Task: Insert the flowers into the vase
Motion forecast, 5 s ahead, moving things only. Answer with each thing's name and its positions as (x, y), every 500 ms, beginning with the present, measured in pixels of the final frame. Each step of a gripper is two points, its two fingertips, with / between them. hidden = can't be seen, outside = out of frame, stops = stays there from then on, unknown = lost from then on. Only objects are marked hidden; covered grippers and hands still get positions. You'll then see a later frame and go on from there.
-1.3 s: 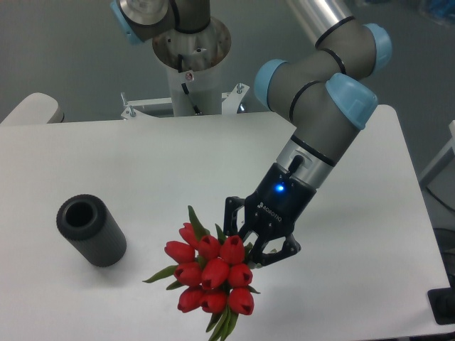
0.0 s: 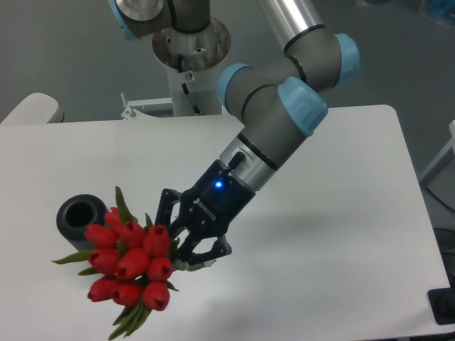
red tulip bouquet: (128, 264) (75, 249) (50, 195) (32, 162) (17, 138) (16, 144) (25, 162) (45, 185) (55, 194) (57, 202) (54, 209)
gripper: (161, 273)/(149, 260) (113, 265)/(102, 251) (75, 219)/(67, 203) (45, 183)/(39, 167) (15, 165)/(11, 149) (15, 172)/(11, 157) (30, 188)/(27, 174) (63, 215)/(59, 202) (72, 215)/(68, 201) (77, 225)/(67, 191) (87, 231)/(75, 190)

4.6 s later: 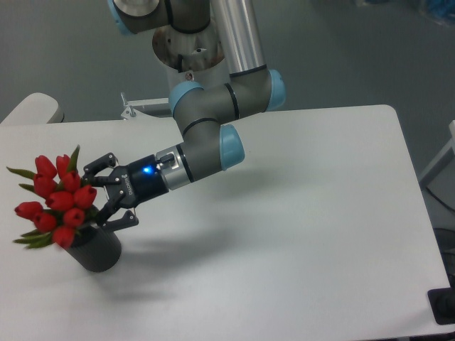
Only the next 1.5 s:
red tulip bouquet: (57, 204) (53, 210) (49, 216) (47, 219)
gripper: (82, 229)/(70, 187) (93, 233)/(80, 192) (158, 239)/(137, 203) (280, 234)/(248, 208)

